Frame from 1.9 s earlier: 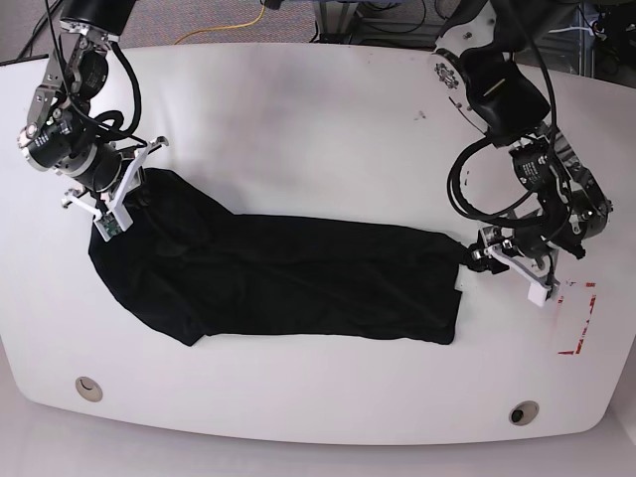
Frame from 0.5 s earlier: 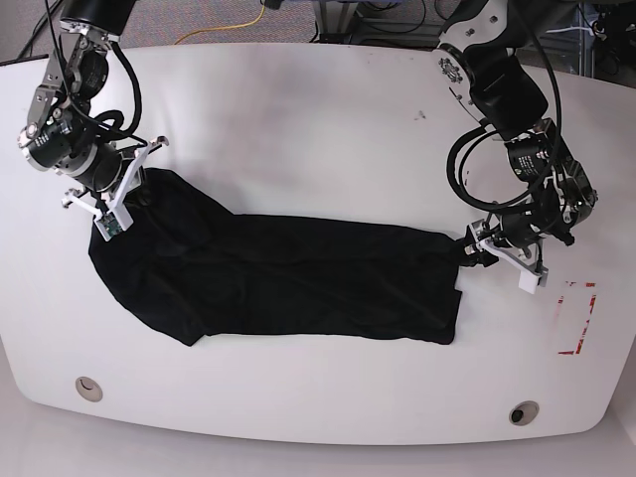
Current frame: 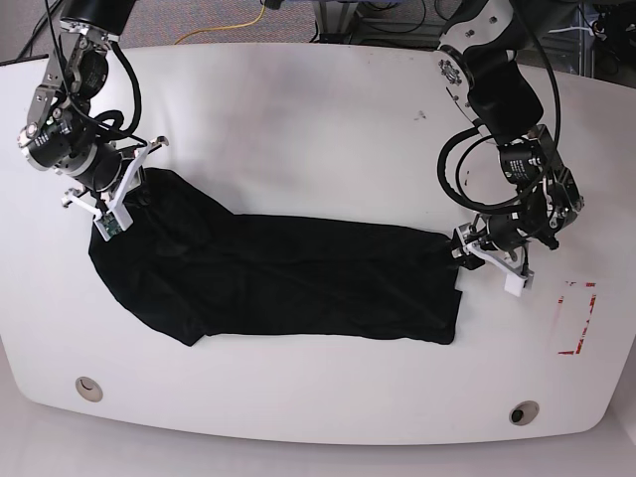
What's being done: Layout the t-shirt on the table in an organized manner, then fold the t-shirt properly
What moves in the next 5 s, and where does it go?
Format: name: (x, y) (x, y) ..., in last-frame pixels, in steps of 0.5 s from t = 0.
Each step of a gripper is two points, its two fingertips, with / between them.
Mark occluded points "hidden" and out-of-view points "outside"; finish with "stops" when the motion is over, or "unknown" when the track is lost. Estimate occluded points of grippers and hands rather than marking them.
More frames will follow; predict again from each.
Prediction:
black t-shirt: (260, 270) (260, 270) (260, 270) (261, 270) (267, 271) (279, 285) (292, 345) (303, 405) (305, 429) (298, 408) (300, 358)
robot's left gripper: (463, 263)/(447, 270) (460, 271)/(445, 277) (444, 264)/(432, 271) (440, 271)/(440, 272) (459, 287)/(459, 287) (498, 338)/(497, 338) (541, 470)/(540, 470) outside outside outside (544, 445)/(544, 445)
robot's right gripper: (152, 204)/(149, 205) (152, 204)/(149, 205) (152, 204)/(149, 205) (152, 204)/(149, 205) (150, 211)/(147, 212) (119, 281)/(116, 282) (77, 383)/(74, 384) outside outside outside (97, 370)/(94, 371)

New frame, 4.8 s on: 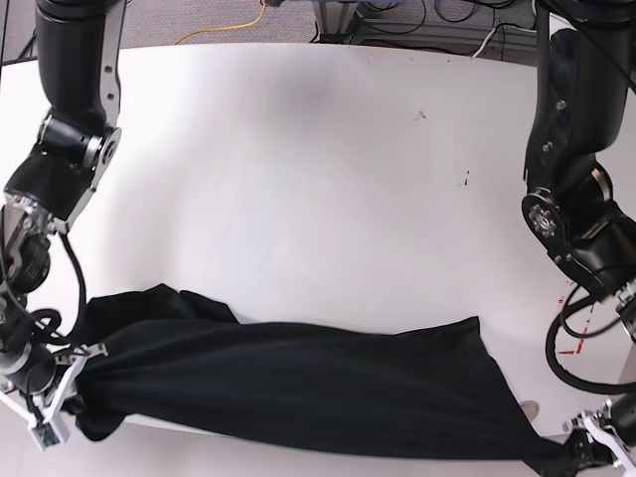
black t-shirt: (294, 383) (310, 321) (316, 276) (315, 242) (315, 214) (320, 208) (323, 201) (327, 192) (330, 186) (325, 177) (324, 178)
robot's left gripper: outside (531, 375)/(531, 375) (525, 255)/(525, 255) (527, 183)/(526, 183) (530, 162)/(530, 162) (535, 141)/(534, 140) (533, 121)/(533, 121) (533, 102)/(533, 102) (533, 88)/(533, 88) stops
robot's right gripper: (81, 409)/(78, 410) (120, 307)/(117, 308) (141, 221)/(138, 222) (158, 154)/(155, 155) (174, 122)/(159, 128) (175, 109)/(160, 115) (175, 97)/(165, 100) (172, 91)/(157, 96) (167, 88)/(164, 89) (159, 75)/(157, 75) (153, 83)/(151, 84)

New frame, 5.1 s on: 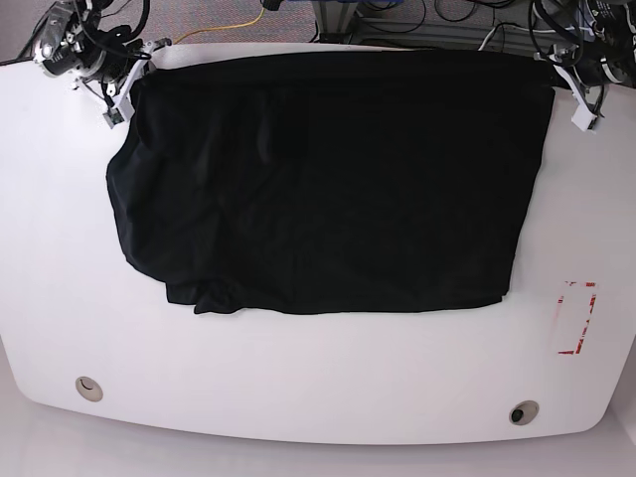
black t-shirt: (324, 179) (323, 178) (323, 178) (322, 185) (318, 196) (316, 199) stops
robot's left gripper: (533, 90)/(532, 90) (534, 90)/(533, 90) (532, 88)/(531, 88) (539, 116)/(539, 116) (541, 173)/(541, 173) (540, 183)/(539, 183) (530, 208)/(529, 208) (534, 209)/(522, 210) (566, 224)/(541, 223) (553, 223)/(525, 210) (540, 193)/(512, 179)
robot's right gripper: (149, 83)/(147, 84) (147, 84)/(135, 89) (146, 87)/(134, 92) (146, 92)/(134, 96) (145, 94)/(133, 99) (146, 95)/(133, 99) (150, 93)/(138, 97) (151, 94)/(138, 98) (149, 100)/(136, 104) (149, 105)/(137, 109) (148, 114)/(136, 118)

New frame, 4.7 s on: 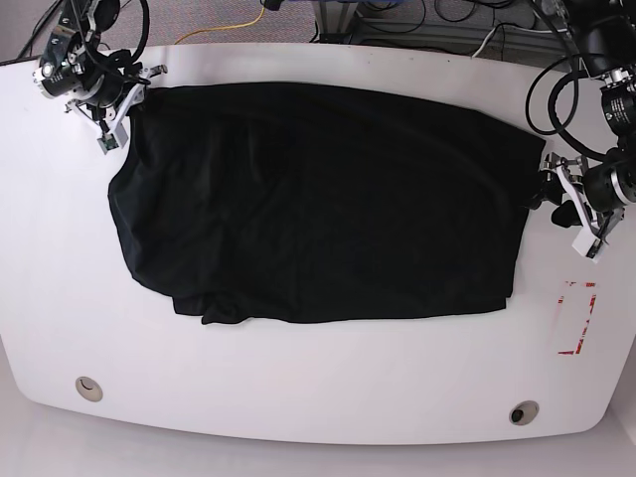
robot's left gripper: (548, 222)/(520, 207) (540, 182)/(513, 168) (551, 177)/(523, 164) (550, 177)/(523, 164) (549, 176)/(522, 164) (550, 176)/(522, 164) (547, 169)/(521, 164) (537, 178)/(512, 173) (537, 170)/(512, 166) (518, 168)/(502, 165) (505, 158)/(503, 158)
robot's right gripper: (148, 109)/(136, 113) (149, 117)/(134, 122) (152, 129)/(107, 140) (144, 125)/(101, 131) (151, 105)/(115, 104) (152, 118)/(117, 116) (156, 117)/(151, 117) stops

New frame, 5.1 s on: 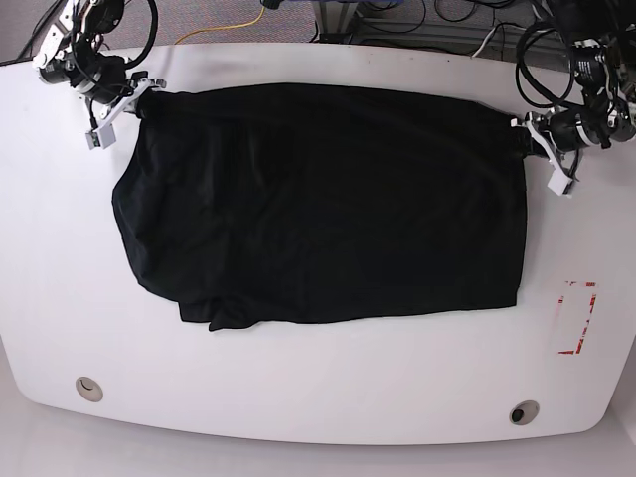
black t-shirt: (320, 201) (318, 177) (322, 168) (328, 163) stops
robot's left gripper: (508, 152)/(506, 152) (521, 115)/(519, 115) (522, 98)/(520, 98) (545, 89)/(536, 86) (552, 105)/(531, 97) (568, 152)/(540, 140) (571, 177)/(543, 166) stops
robot's right gripper: (155, 116)/(151, 116) (135, 89)/(132, 89) (136, 83)/(131, 83) (139, 85)/(113, 87) (120, 125)/(91, 130) (183, 173)/(154, 188) (230, 161)/(197, 183) (250, 152)/(219, 173) (237, 164)/(232, 168) (230, 186)/(227, 188) (229, 187)/(211, 200)

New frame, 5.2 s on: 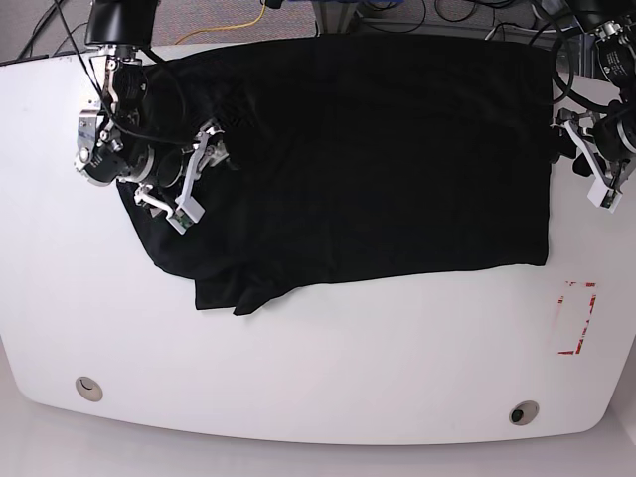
robot's right gripper: (242, 168)/(204, 197) (245, 157)/(212, 179) (241, 162)/(220, 176) (239, 157)/(222, 167) (231, 165)/(229, 166) (226, 193)/(223, 195) (222, 188)/(204, 199) (234, 168)/(203, 188) (235, 164)/(205, 181) (245, 157)/(215, 176) (229, 168)/(227, 169)

